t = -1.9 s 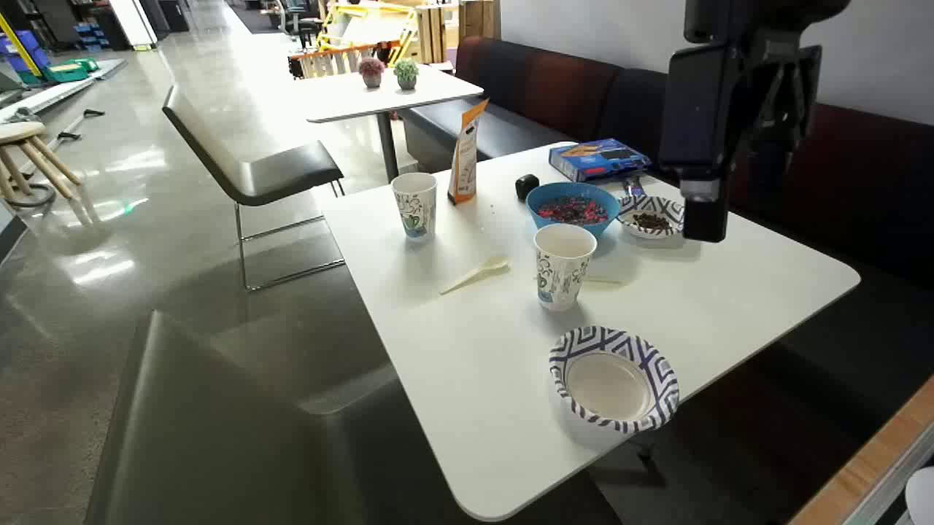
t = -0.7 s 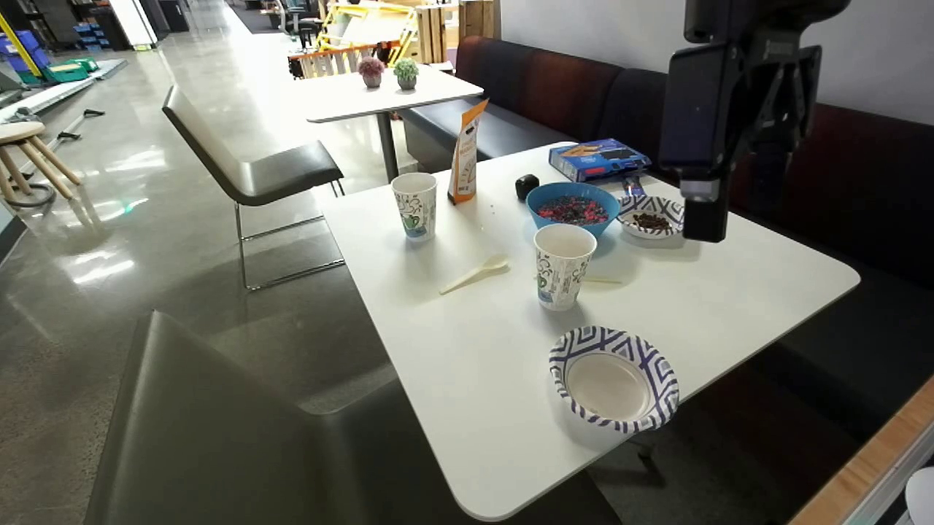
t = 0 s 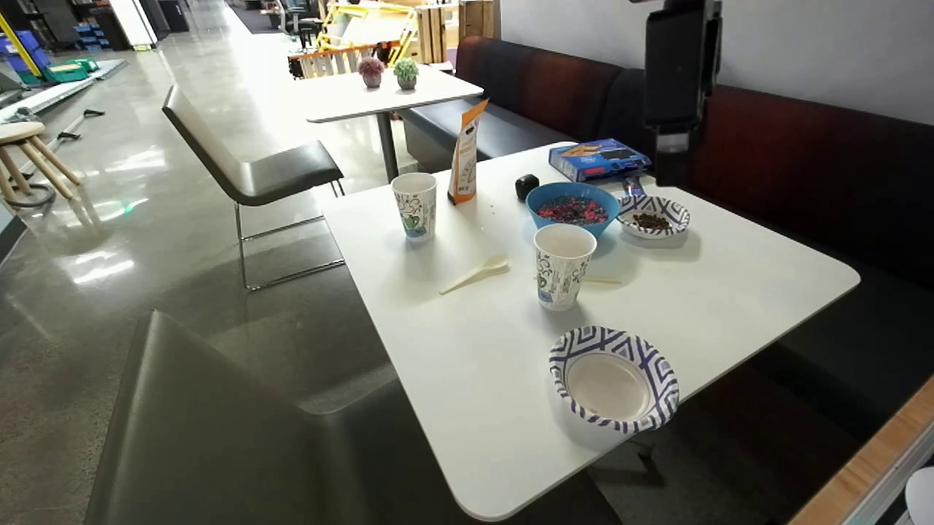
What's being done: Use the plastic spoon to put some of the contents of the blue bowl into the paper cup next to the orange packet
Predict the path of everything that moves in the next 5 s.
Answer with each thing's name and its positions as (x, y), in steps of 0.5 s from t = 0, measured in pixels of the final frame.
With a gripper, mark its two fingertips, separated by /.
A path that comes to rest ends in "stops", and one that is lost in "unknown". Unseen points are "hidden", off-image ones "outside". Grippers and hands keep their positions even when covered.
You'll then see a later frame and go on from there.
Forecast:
gripper: (692, 150)/(677, 185) (580, 152)/(588, 190) (518, 179)/(543, 210) (499, 197)/(530, 223) (504, 193)/(534, 222) (483, 222)/(512, 255) (465, 238)/(493, 268) (461, 246)/(487, 274) (459, 251)/(479, 273) (467, 258)/(479, 272) (478, 263)/(482, 267)

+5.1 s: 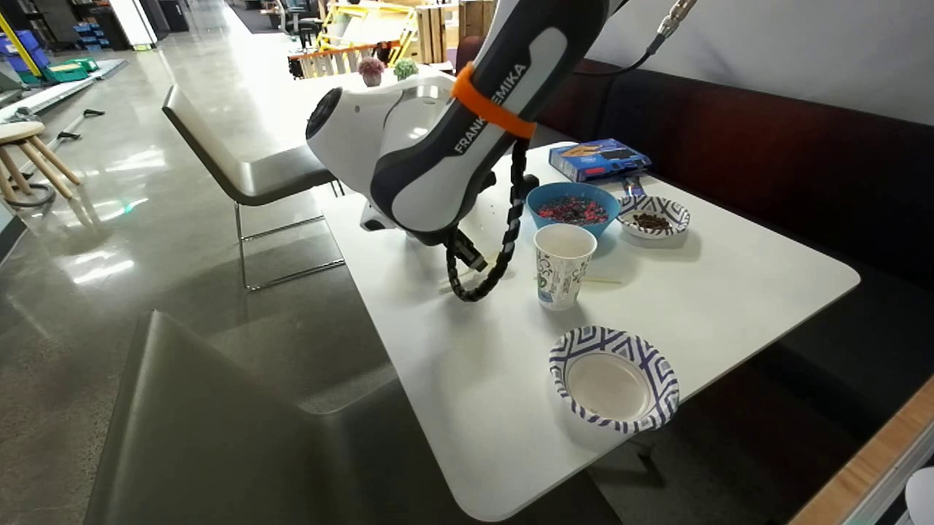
cream plastic spoon: (476, 267) (452, 218) (452, 179) (488, 179) (528, 185) (537, 159) (545, 133) (550, 138) (551, 159) (550, 171) (548, 181)
gripper: (477, 261)/(481, 265) (455, 215)/(458, 220) (453, 171)/(455, 175) (517, 185)/(518, 189) (531, 183)/(532, 188) (545, 159)/(547, 163) (552, 130)/(553, 133) (556, 137)/(556, 140) (554, 169)/(553, 172) (551, 170)/(551, 173) (551, 184)/(551, 187)

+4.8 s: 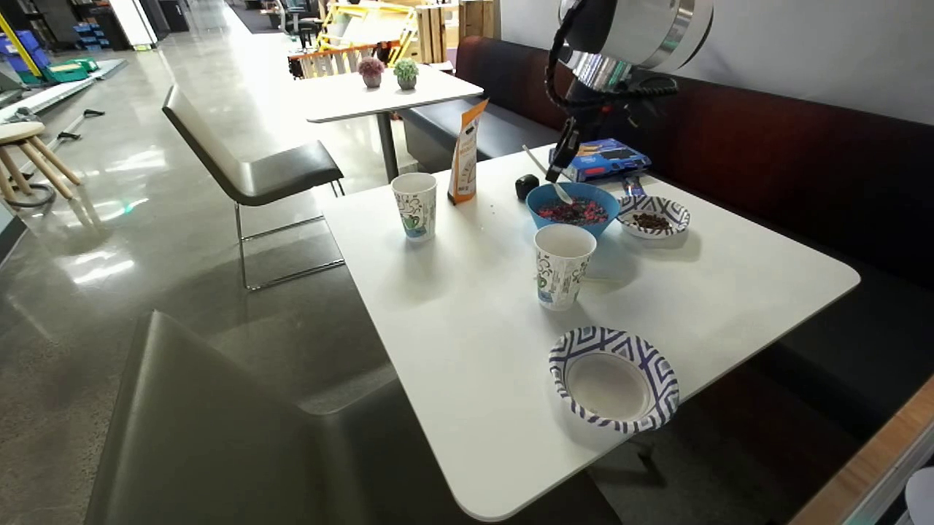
cream plastic spoon: (549, 175) (548, 188) (552, 194) (557, 199) (562, 203) (564, 206) (566, 208) (568, 210) (562, 207) (555, 200) (551, 193)
gripper: (551, 177)/(550, 181) (548, 190)/(549, 194) (553, 194)/(554, 198) (557, 196)/(559, 200) (560, 200)/(562, 204) (565, 206)/(566, 210) (567, 209)/(569, 213) (567, 209)/(569, 214) (561, 207)/(563, 211) (556, 198)/(558, 203) (552, 192)/(554, 197)

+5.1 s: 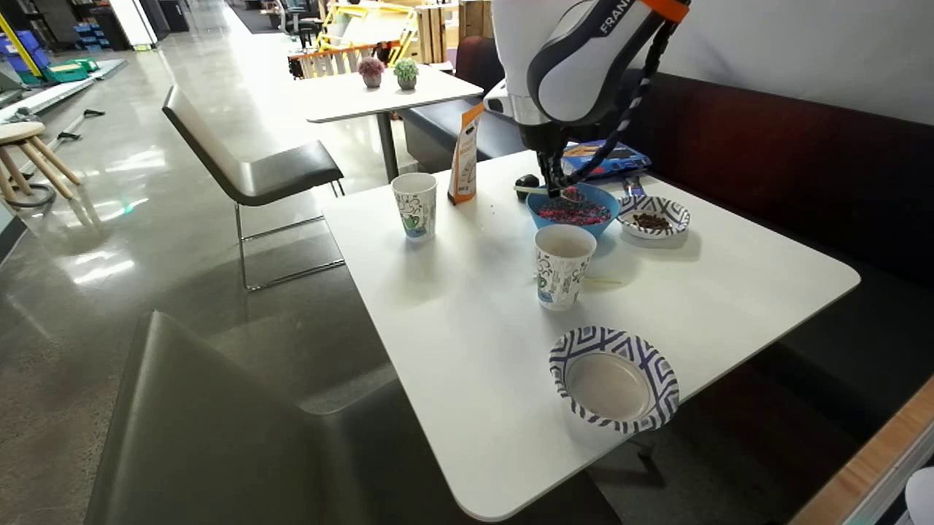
cream plastic spoon: (550, 191) (544, 184) (519, 183) (481, 181) (473, 178) (469, 176) (435, 177) (405, 178) (394, 173) (388, 171) (386, 173)
spoonful of colorful cereal: (572, 194) (568, 184) (544, 182) (509, 176) (500, 173) (495, 171) (461, 171) (428, 170) (417, 167) stops
gripper: (552, 190)/(554, 194) (548, 180)/(549, 185) (520, 182)/(522, 186) (483, 176)/(485, 180) (475, 174)/(478, 178) (473, 172)/(475, 176) (439, 173)/(442, 177) (407, 174)/(411, 177) (393, 165)/(397, 169) stops

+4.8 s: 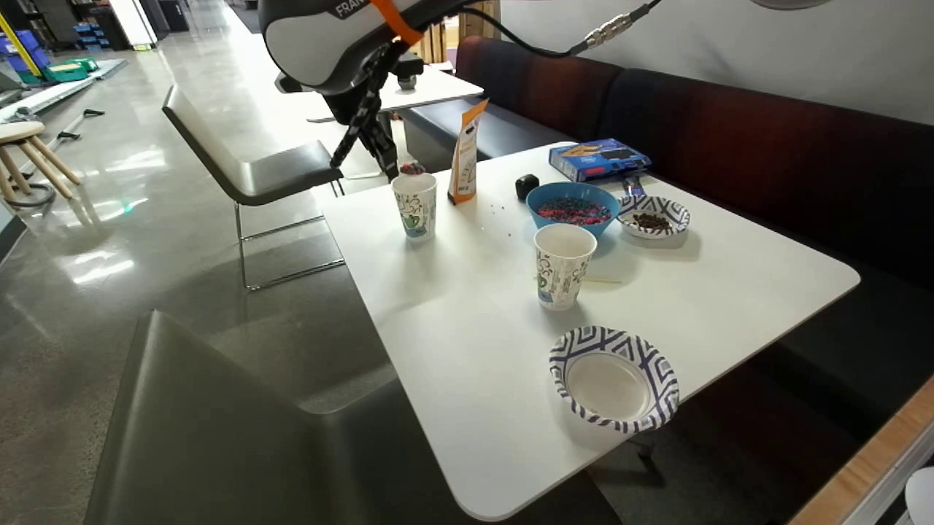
cream plastic spoon: (387, 172) (385, 175) (384, 174) (383, 173) (381, 173) (380, 168) (380, 161) (380, 153) (371, 128) (434, 142) (497, 155)
gripper: (390, 170)/(394, 173) (391, 173)/(394, 176) (386, 177)/(388, 180) (384, 172)/(386, 175) (384, 174)/(387, 177) (379, 170)/(382, 173) (379, 162)/(382, 165) (380, 156)/(384, 160) (372, 129)/(376, 133) (451, 137)/(454, 142) (522, 160)/(524, 165)

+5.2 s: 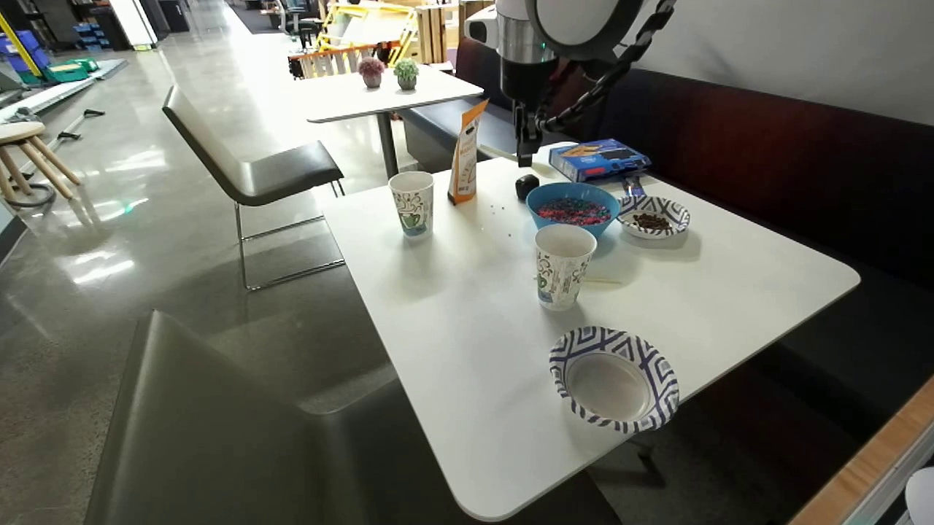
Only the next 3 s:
cream plastic spoon: (522, 160) (525, 160) (547, 157) (557, 172) (555, 187) (555, 204) (555, 206)
gripper: (523, 159)/(524, 164) (525, 158)/(526, 163) (552, 154)/(553, 159) (559, 169)/(561, 173) (557, 187)/(559, 191) (558, 186)/(563, 196) (566, 158)/(577, 176)

